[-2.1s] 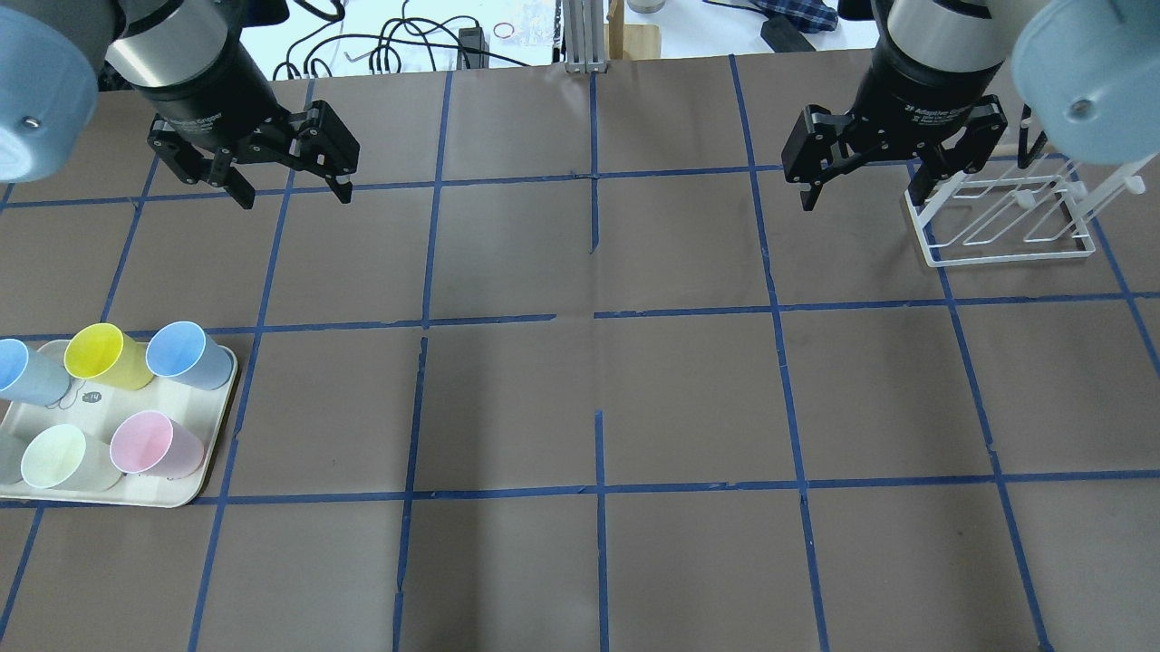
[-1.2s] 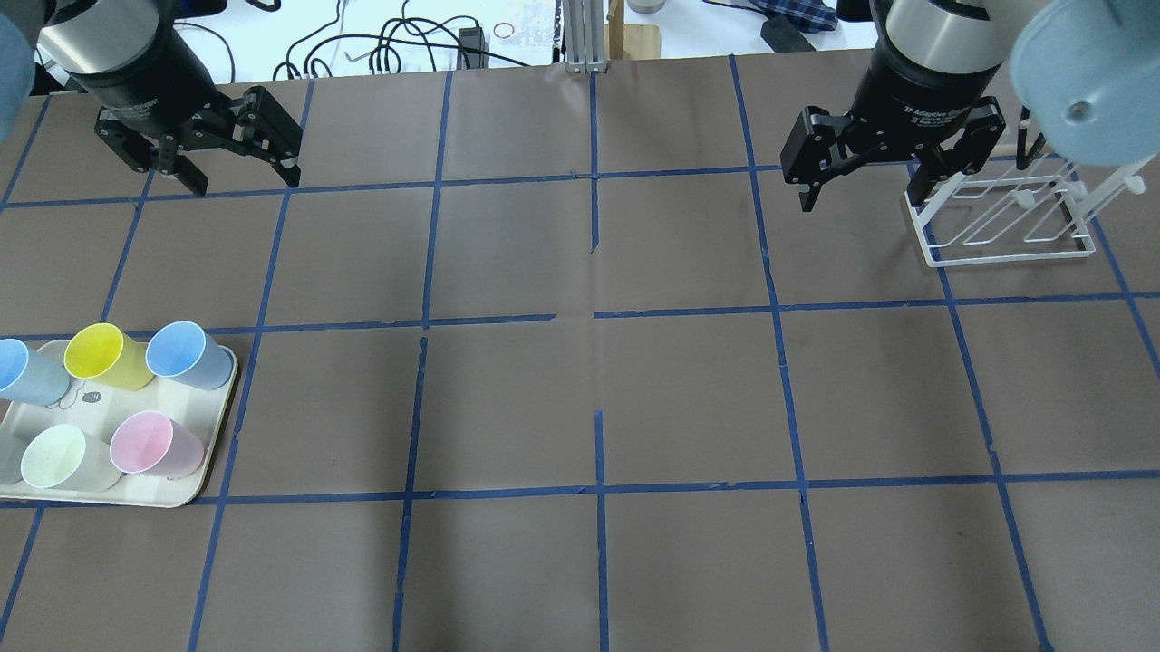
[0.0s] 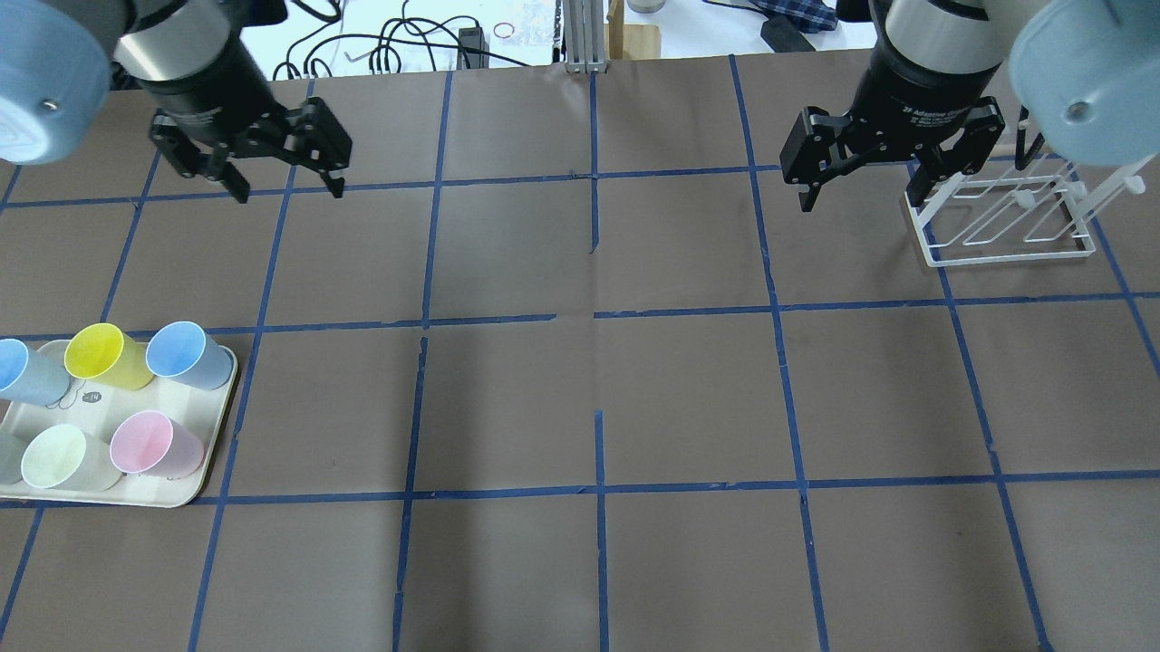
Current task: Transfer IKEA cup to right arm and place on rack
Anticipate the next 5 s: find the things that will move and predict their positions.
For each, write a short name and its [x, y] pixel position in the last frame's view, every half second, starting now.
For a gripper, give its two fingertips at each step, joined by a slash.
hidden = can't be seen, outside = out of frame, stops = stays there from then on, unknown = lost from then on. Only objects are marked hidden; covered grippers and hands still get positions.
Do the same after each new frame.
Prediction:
yellow plastic cup: [109, 357] [109, 357] [109, 357] [109, 357] [109, 357] [104, 352] [99, 346] [96, 334] [120, 246] [257, 199] [444, 171]
robot's left gripper: [174, 201]/[257, 200] [68, 236]/[133, 247] [10, 288]/[60, 302] [23, 306]/[69, 322] [47, 323]/[92, 341] [61, 333]/[103, 351] [79, 342]/[94, 349] [62, 323]/[63, 324] [50, 241]/[51, 241] [241, 178]/[242, 178] [428, 177]/[429, 176]

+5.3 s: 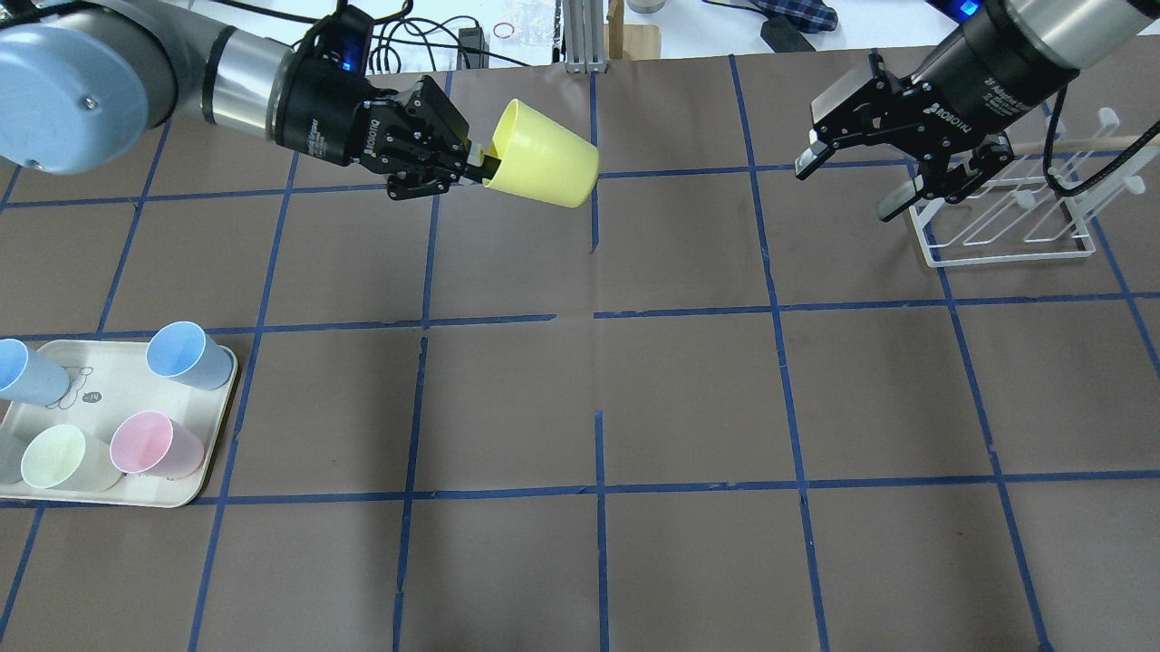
yellow plastic cup: [542, 156] [622, 155] [676, 154] [681, 154] [681, 155] [681, 156] [678, 152] [676, 149] [676, 146] [676, 143] [696, 122]
robot's left gripper: [508, 178]/[509, 176] [613, 182]/[613, 180] [655, 189]/[655, 188] [658, 190]/[658, 188] [658, 192]/[658, 190] [658, 192]/[658, 190] [658, 192]/[658, 190] [659, 192]/[659, 190] [659, 198]/[658, 182] [656, 212]/[653, 164] [622, 202]/[616, 140]
robot's right gripper: [800, 177]/[878, 213] [785, 112]/[834, 190] [767, 95]/[798, 197] [765, 93]/[790, 196] [729, 86]/[752, 187] [689, 100]/[715, 200] [684, 99]/[711, 198] [680, 108]/[699, 182] [683, 100]/[701, 173] [685, 99]/[703, 170] [708, 82]/[724, 154]

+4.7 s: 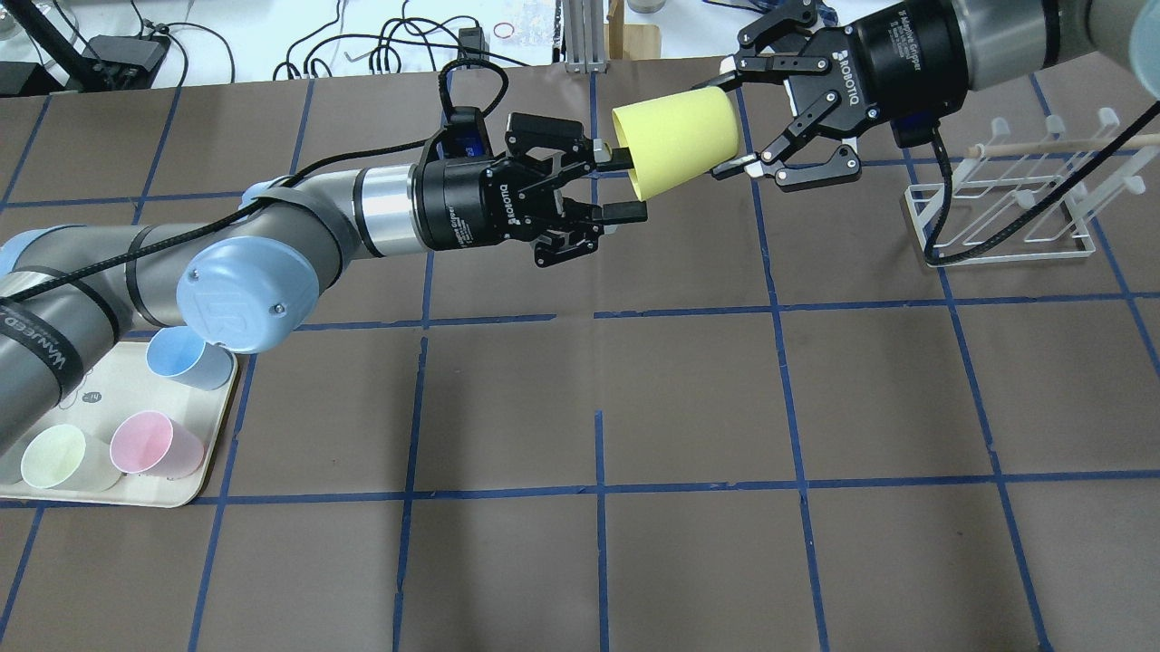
yellow plastic cup: [676, 141] [716, 118] [788, 159] [867, 217] [931, 206] [1024, 185] [1053, 174] [1049, 170] [1037, 179] [1020, 197] [1008, 214]
robot's left gripper: [650, 208]/[647, 158] [587, 207]/[582, 138] [488, 220]/[505, 154] [390, 208]/[438, 156] [312, 160]/[393, 145] [271, 204]/[367, 204] [275, 223]/[366, 217] [245, 190]/[336, 181] stops
robot's right gripper: [689, 98]/[707, 169] [727, 70]/[743, 141] [785, 105]/[814, 168] [854, 174]/[904, 215] [923, 166]/[981, 182] [1001, 148]/[1060, 148] [1027, 149]/[1084, 146] [1022, 144]/[1078, 141] [1006, 156]/[1059, 155] [994, 163]/[1054, 163] [975, 151]/[1054, 149]

